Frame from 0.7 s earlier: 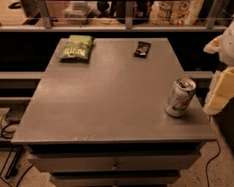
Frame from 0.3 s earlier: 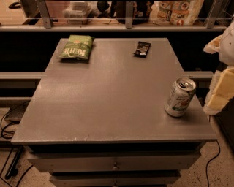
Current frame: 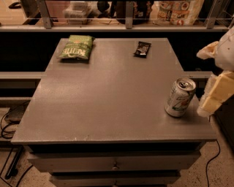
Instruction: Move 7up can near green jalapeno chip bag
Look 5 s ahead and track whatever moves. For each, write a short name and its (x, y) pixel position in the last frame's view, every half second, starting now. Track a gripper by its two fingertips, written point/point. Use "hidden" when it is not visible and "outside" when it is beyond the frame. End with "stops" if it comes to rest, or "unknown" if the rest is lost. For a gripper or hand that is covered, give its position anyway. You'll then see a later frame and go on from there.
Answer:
silver 7up can: (180, 97) (180, 97) (179, 97) (178, 97) (173, 87) (166, 75) (158, 66) (149, 56) (135, 53) (123, 53) (121, 54)
white gripper with yellow padded fingers: (201, 113)/(198, 55) (186, 115)/(185, 62) (176, 111)/(176, 70) (169, 104)/(170, 78) (162, 92)/(163, 72) (155, 78)/(156, 59) (146, 68)/(147, 49) (137, 58)/(139, 40) (123, 53)/(127, 37) (110, 52)/(116, 38) (108, 52)/(114, 40)

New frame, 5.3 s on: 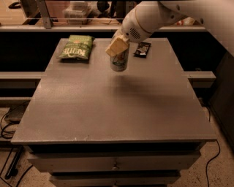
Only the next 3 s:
silver 7up can: (120, 54) (116, 53) (114, 51) (110, 50) (106, 49) (105, 50) (104, 50)
white gripper with yellow padded fingers: (107, 52)/(113, 40) (103, 49)/(110, 38) (102, 47)/(109, 38) (97, 46)/(105, 37) (94, 44)/(102, 36) (93, 45)/(102, 36) (91, 45)/(102, 36)

